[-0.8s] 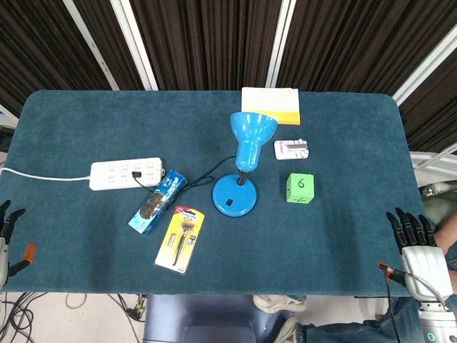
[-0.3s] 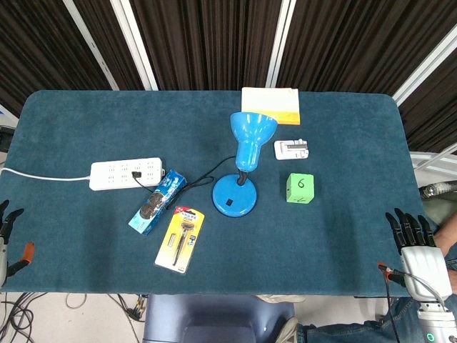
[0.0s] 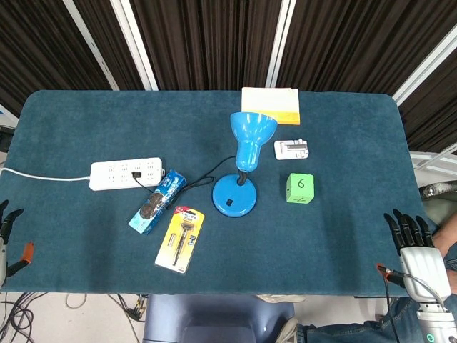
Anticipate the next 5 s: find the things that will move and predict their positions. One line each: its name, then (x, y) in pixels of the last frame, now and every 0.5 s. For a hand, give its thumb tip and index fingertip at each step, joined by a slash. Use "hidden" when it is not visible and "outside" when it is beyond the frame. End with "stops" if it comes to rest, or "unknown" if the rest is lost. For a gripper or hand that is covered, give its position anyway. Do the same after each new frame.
right robot hand: (377, 264)/(385, 214) (358, 262)/(359, 216) (321, 247)/(311, 213) (271, 231)/(255, 207) (246, 224)/(232, 201) (242, 224)/(229, 199) (242, 226)/(228, 201) (241, 228)/(228, 202) (241, 232)/(228, 203) (238, 227)/(225, 199) (288, 235)/(280, 193)

